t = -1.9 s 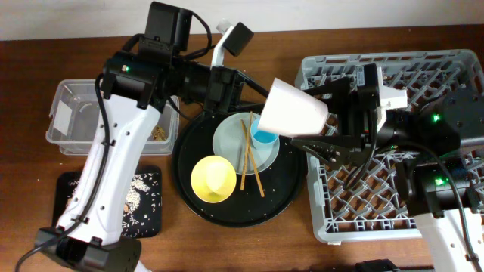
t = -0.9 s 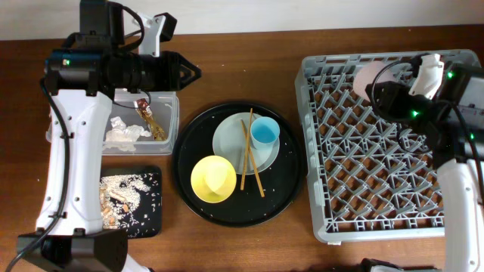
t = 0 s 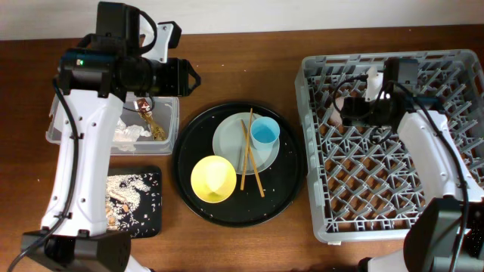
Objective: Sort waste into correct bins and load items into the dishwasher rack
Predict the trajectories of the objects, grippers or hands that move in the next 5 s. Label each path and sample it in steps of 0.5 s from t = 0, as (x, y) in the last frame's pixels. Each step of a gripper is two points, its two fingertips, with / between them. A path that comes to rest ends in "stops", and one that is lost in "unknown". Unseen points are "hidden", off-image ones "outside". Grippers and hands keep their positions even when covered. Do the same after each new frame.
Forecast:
blue cup: (265, 132) (265, 132) (265, 132) (266, 131) (266, 101) (271, 60) (288, 66) (305, 73) (336, 111) (358, 148) (354, 150)
robot's left gripper: (180, 78)/(200, 77) (251, 112)/(265, 114) (253, 124)/(265, 126) (251, 129)/(257, 129) (252, 60)/(252, 60) (275, 66)/(275, 66) (287, 73)/(287, 73) (285, 70)/(289, 72) (201, 69)/(213, 67) (195, 73)/(207, 71) (172, 73)/(185, 71)
robot's right gripper: (342, 113)/(370, 115) (358, 96)/(394, 98) (357, 99)/(393, 100) (357, 102)/(393, 103) (341, 88)/(378, 79) (323, 105)/(329, 66) (309, 113)/(309, 72) (308, 101)/(310, 80) (361, 124)/(382, 123) (352, 152)/(371, 152) (338, 135)/(368, 135)

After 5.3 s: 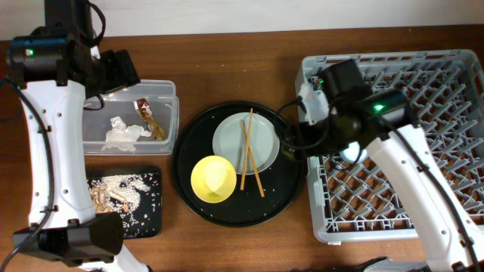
wooden chopstick: (247, 149) (247, 149) (247, 149) (246, 149) (242, 148) (266, 131) (319, 109) (324, 127) (319, 138) stops
wooden chopstick: (253, 158) (253, 158) (253, 158) (253, 158) (253, 158) (253, 158) (253, 158) (253, 158) (254, 155) (256, 149) (257, 144)
robot's right gripper: (284, 149)/(308, 144) (256, 154)/(278, 149) (234, 152)/(248, 150) (241, 160)/(250, 159) (235, 162)/(244, 161) (248, 139)/(248, 139) (335, 121)/(335, 121) (320, 128)/(332, 128) (249, 147)/(264, 140) (253, 153)/(258, 151) (253, 147)/(254, 147)

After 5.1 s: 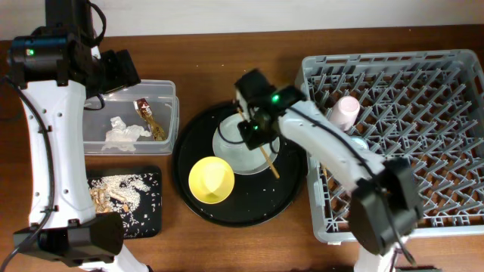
wooden chopstick: (258, 143) (322, 123) (327, 132) (324, 148) stops
yellow bowl: (211, 180) (211, 180) (211, 180) (211, 180) (211, 180) (211, 180) (222, 174) (275, 147) (327, 119) (425, 106) (439, 101)
robot's right gripper: (254, 137)/(254, 136) (319, 119)/(319, 118) (324, 128)/(328, 127) (315, 123)/(331, 122) (228, 152)/(241, 146) (213, 156)/(227, 148) (206, 157)/(219, 150) (224, 161)/(224, 161) (314, 106)/(314, 106) outside (448, 94)/(448, 94)

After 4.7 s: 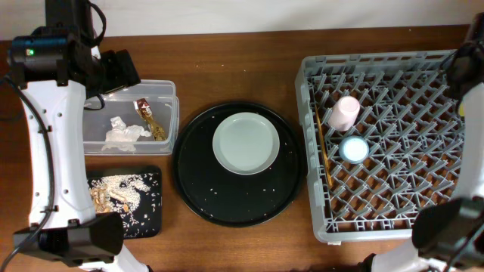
yellow bowl: (476, 104) (414, 99) (388, 120) (385, 124) stops
pale grey plate: (246, 143) (246, 143) (246, 143) (246, 143) (243, 145) (254, 144) (320, 131) (387, 118) (440, 110) (441, 126) (441, 142)
robot's right gripper: outside (419, 89)/(422, 88) (361, 94)/(378, 89) (262, 123)/(279, 119) (266, 145)/(279, 141) (275, 124)/(275, 124) outside (481, 80)/(482, 80) (464, 83)/(466, 82) (427, 83)/(463, 75) (359, 77)/(383, 85)

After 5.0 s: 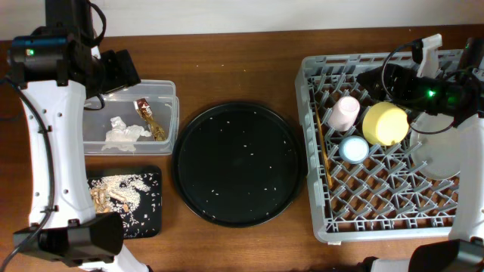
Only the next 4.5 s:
robot's left gripper: (85, 91)/(129, 74) (85, 91)/(129, 74) (85, 91)/(129, 74) (85, 92)/(129, 74) (85, 91)/(129, 74) (85, 91)/(129, 74) (39, 151)/(95, 126) (106, 160)/(143, 152) (121, 175)/(159, 170) (121, 175)/(160, 170)
robot's right gripper: (359, 77)/(383, 85) (358, 76)/(381, 84) (358, 76)/(381, 85) (439, 147)/outside (334, 164)/(375, 157) (331, 168)/(371, 161) stops

